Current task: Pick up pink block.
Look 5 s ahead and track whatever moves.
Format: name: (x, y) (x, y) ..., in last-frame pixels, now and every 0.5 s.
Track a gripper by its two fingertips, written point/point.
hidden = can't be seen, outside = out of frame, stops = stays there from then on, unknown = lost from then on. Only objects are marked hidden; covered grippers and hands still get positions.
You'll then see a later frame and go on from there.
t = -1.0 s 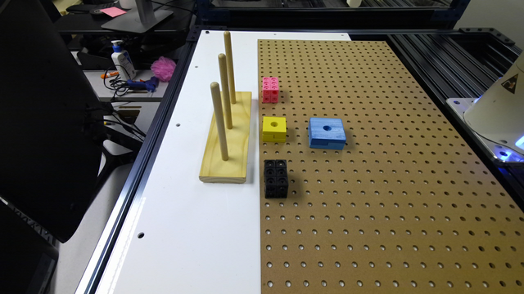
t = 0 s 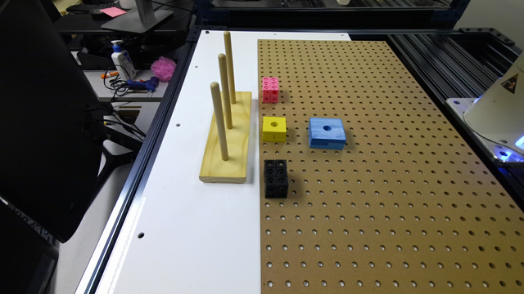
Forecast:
white robot gripper: (344, 3)/(340, 0) outside outside outside (298, 16)/(294, 2) (290, 35)/(286, 19) (284, 56)/(280, 38) (278, 78)/(276, 58) (274, 92)/(273, 72) (269, 104)/(269, 82) (268, 104)/(268, 83)

